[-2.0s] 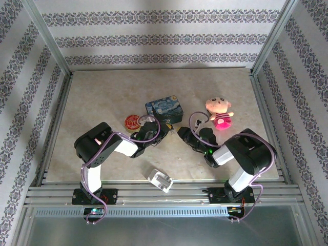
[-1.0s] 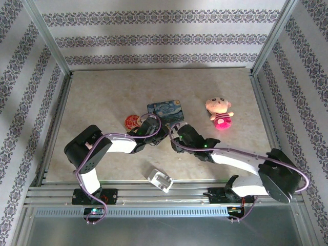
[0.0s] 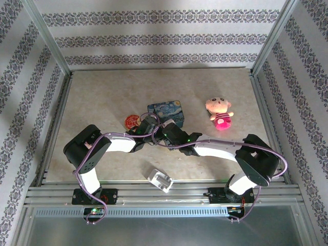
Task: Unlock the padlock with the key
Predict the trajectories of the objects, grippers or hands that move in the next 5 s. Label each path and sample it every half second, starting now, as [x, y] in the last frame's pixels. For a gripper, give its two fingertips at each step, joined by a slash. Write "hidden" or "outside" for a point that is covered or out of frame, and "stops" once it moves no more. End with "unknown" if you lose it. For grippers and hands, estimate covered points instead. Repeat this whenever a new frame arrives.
robot's left gripper: [169, 132]/[169, 132] [169, 132]/[169, 132] [169, 132]/[169, 132] [168, 131]/[168, 131] [169, 131]/[169, 131] [169, 132]/[169, 131] [169, 133]/[169, 133] [168, 134]/[170, 132] [157, 137]/[165, 132] [137, 125]/[154, 121] [137, 121]/[155, 121]
robot's right gripper: [168, 139]/[173, 136] [170, 138]/[174, 136] [171, 136]/[172, 136] [171, 135]/[171, 135] [172, 135]/[172, 135] [173, 134]/[173, 134] [177, 128]/[181, 129] [178, 131]/[182, 133] [173, 133]/[178, 134] [170, 134]/[176, 135] [169, 133]/[175, 134]

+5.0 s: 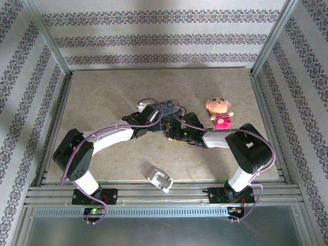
small black padlock: [169, 133] [168, 132] [165, 132] [163, 132] [162, 132] [162, 132] [161, 132] [161, 132] [163, 131] [167, 129] [168, 128]
small silver key: [170, 139] [168, 139] [164, 137] [162, 136] hidden hidden hidden hidden hidden [164, 133] [164, 132]
robot's right gripper: [169, 133]/[175, 134] [167, 132]/[174, 134] [168, 132]/[173, 133] [164, 130]/[170, 131] [163, 133]/[172, 134] [162, 133]/[170, 134] [162, 131]/[168, 132] [160, 130]/[168, 131] [164, 129]/[166, 130] [168, 129]/[169, 129] [169, 128]/[169, 128]

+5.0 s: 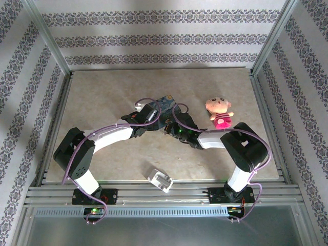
blue Starry Night tin box: [161, 112] [161, 112] [162, 112] [168, 113] [170, 114] [171, 113] [171, 112] [172, 112] [175, 112] stops
small black padlock: [168, 128] [169, 126] [169, 127] [173, 129] [176, 129] [177, 128] [177, 126] [180, 125] [184, 123] stops
small silver key: [164, 132] [164, 130] [166, 131] [171, 133] [174, 134] [174, 134] [174, 131] [176, 129] [180, 127] stops
robot's left gripper: [136, 123]/[154, 122] [137, 123]/[155, 122] [137, 123]/[155, 122] [139, 123]/[156, 122] [143, 121]/[160, 120] [146, 120]/[160, 120] [147, 120]/[160, 119] [146, 122]/[159, 121] [143, 127]/[156, 127] [144, 126]/[157, 126] [153, 118]/[171, 118]
robot's right gripper: [169, 128]/[169, 128] [170, 125]/[170, 126] [171, 127]/[171, 127] [176, 131]/[176, 131] [178, 131]/[178, 131] [179, 130]/[179, 130] [179, 126]/[179, 126] [182, 124]/[182, 124] [184, 123]/[184, 123] stops

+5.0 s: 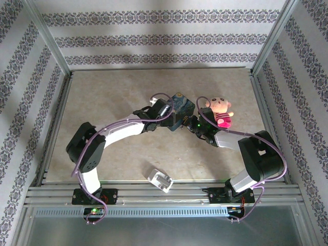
blue Starry Night tin box: [176, 112] [178, 111] [180, 111] [180, 110] [177, 111] [171, 116] [169, 119] stops
small black padlock: [185, 122] [188, 122] [190, 122] [189, 121] [185, 122] [179, 128] [178, 130] stops
small silver key: [181, 127] [184, 127] [186, 126] [186, 126] [182, 127] [176, 132] [175, 135] [175, 136] stops
robot's left gripper: [153, 118]/[170, 118] [153, 118]/[170, 119] [153, 118]/[170, 119] [153, 118]/[170, 119] [147, 118]/[164, 118] [139, 117]/[158, 118] [151, 118]/[169, 122] [152, 122]/[168, 129] stops
robot's right gripper: [186, 122]/[186, 122] [190, 123]/[190, 123] [192, 123]/[192, 123] [192, 122]/[192, 122] [185, 122]/[185, 122] [180, 127]/[180, 127] [180, 129]/[180, 129] [180, 130]/[181, 131] [178, 130]/[179, 132] [179, 130]/[183, 134] [177, 134]/[182, 138]

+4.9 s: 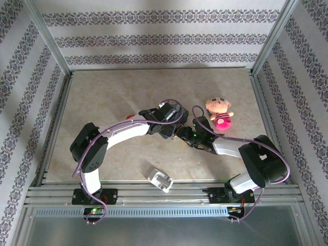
blue Starry Night tin box: [169, 119] [169, 119] [168, 119] [169, 118] [168, 118] [166, 115] [163, 111] [161, 109] [161, 107] [161, 101] [161, 99]
small black padlock: [177, 131] [176, 131] [177, 131] [180, 129] [184, 126] [188, 129] [192, 134] [194, 136] [194, 137] stops
small silver key: [173, 137] [173, 137] [173, 136] [177, 134] [179, 130] [185, 133] [191, 138] [194, 140] stops
robot's left gripper: [152, 122]/[169, 129] [152, 122]/[169, 129] [152, 122]/[169, 129] [153, 122]/[170, 128] [154, 122]/[171, 128] [152, 118]/[168, 124] [147, 110]/[164, 117] [153, 122]/[166, 130] [143, 119]/[155, 124] [136, 106]/[148, 108] [138, 99]/[154, 95]
robot's right gripper: [177, 134]/[182, 138] [176, 131]/[180, 134] [178, 132]/[178, 132] [181, 130]/[181, 130] [183, 126]/[183, 126] [189, 125]/[189, 125] [193, 133]/[193, 133] [194, 136]/[194, 136] [194, 137]/[194, 137] stops

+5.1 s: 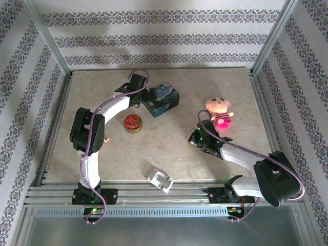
small black padlock: [191, 138] [184, 136] [175, 136] [175, 136] [177, 135] stops
small silver key: [192, 142] [183, 140] [174, 141] [173, 141] [175, 140] stops
robot's left gripper: [138, 100]/[154, 96] [147, 93]/[157, 86] [146, 89]/[156, 80] [123, 99]/[135, 91] [99, 113]/[115, 106] [83, 128]/[102, 122] [89, 121]/[108, 119] [93, 119]/[111, 118] [98, 112]/[115, 113] [99, 113]/[116, 114] [100, 113]/[117, 115]
robot's right gripper: [192, 137]/[192, 137] [184, 135]/[184, 135] [175, 137]/[175, 137] [178, 135]/[181, 136] [184, 126]/[192, 128] [198, 118]/[216, 120] [208, 119]/[227, 118] [215, 116]/[235, 116] [214, 117]/[232, 117] [213, 112]/[230, 112] [213, 112]/[231, 113]

